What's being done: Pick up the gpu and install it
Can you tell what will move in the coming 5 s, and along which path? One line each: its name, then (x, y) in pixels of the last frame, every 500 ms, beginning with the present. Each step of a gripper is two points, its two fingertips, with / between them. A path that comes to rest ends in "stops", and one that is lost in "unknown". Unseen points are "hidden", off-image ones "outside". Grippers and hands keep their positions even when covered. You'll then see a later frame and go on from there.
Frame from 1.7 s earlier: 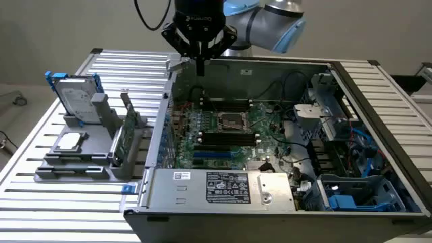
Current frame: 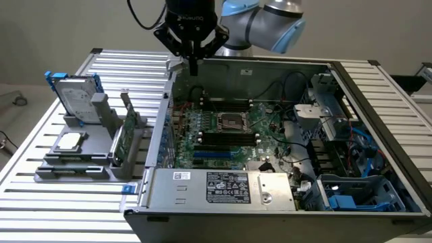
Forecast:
gripper: (192, 73)/(192, 73) (180, 72)/(180, 72) (168, 72)/(168, 72) (158, 73)/(157, 73) (147, 75)/(147, 74) (137, 76)/(137, 76) (128, 77)/(127, 77) (118, 79)/(117, 79) stops

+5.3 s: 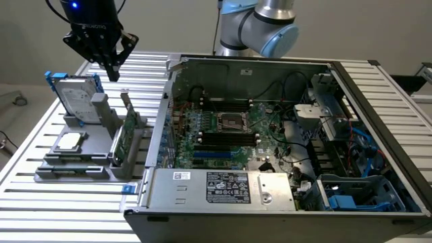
gripper: (115, 79)/(115, 79) (120, 80)/(110, 79) (121, 81)/(108, 80) (119, 83)/(106, 82) (118, 86)/(105, 85) (117, 90)/(104, 89) (116, 94)/(103, 94) (116, 97)/(103, 97) (117, 101)/(104, 100) (118, 104)/(105, 104) (119, 108)/(106, 108)

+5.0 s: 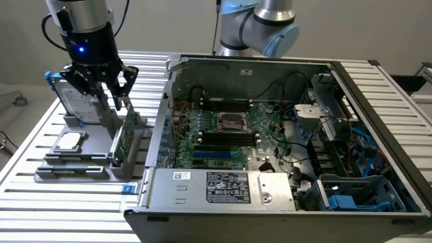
gripper: (119, 108)/(106, 108) (119, 111)/(107, 111) (121, 115)/(108, 115) (120, 117)/(108, 117) (121, 120)/(109, 120) (123, 123)/(111, 123) (124, 126)/(112, 126) (125, 128)/(114, 128) (126, 130)/(115, 131) stops

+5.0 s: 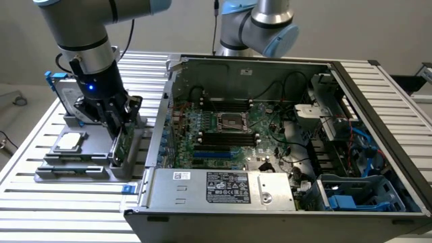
green graphics card: (123, 134) (123, 134) (123, 134) (123, 134) (122, 133) (120, 129) (118, 125) (118, 119) (121, 113) (123, 106) (126, 99)
gripper: (127, 132)/(115, 132) (126, 132)/(116, 132) (125, 132)/(118, 132) (125, 132)/(118, 132) (125, 131)/(118, 132) (123, 127)/(116, 127) (121, 120)/(113, 120) (118, 113)/(110, 113) (117, 105)/(109, 106) (121, 97)/(113, 98) (127, 89)/(118, 89)

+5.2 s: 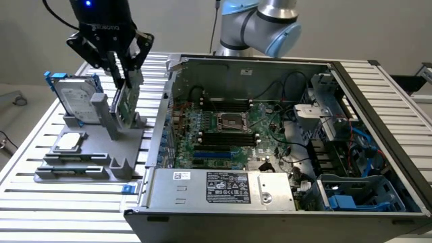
green graphics card: (127, 97) (132, 89) (138, 82) (148, 82) (158, 82) (169, 83) (183, 87) (196, 91) (210, 95) (223, 99) (230, 101)
gripper: (129, 86)/(121, 86) (135, 77)/(126, 76) (141, 67)/(131, 67) (153, 65)/(143, 65) (164, 66)/(155, 65) (175, 68)/(165, 67) (187, 71)/(177, 70) (200, 75)/(191, 74) (213, 80)/(204, 79) (225, 84)/(216, 83) (236, 88)/(228, 87)

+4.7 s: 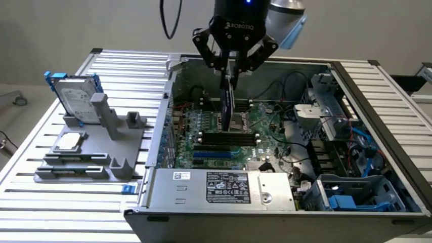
green graphics card: (228, 101) (232, 102) (236, 103) (238, 104) (238, 104) (238, 104) (239, 105) (240, 106) (240, 107) (241, 109) (242, 111)
gripper: (230, 86)/(221, 85) (240, 89)/(232, 89) (241, 90)/(233, 90) (241, 90)/(233, 90) (241, 90)/(233, 90) (241, 90)/(233, 90) (241, 91)/(233, 90) (241, 92)/(233, 93) (241, 95)/(234, 95) (241, 97)/(234, 98) (241, 99)/(234, 100)

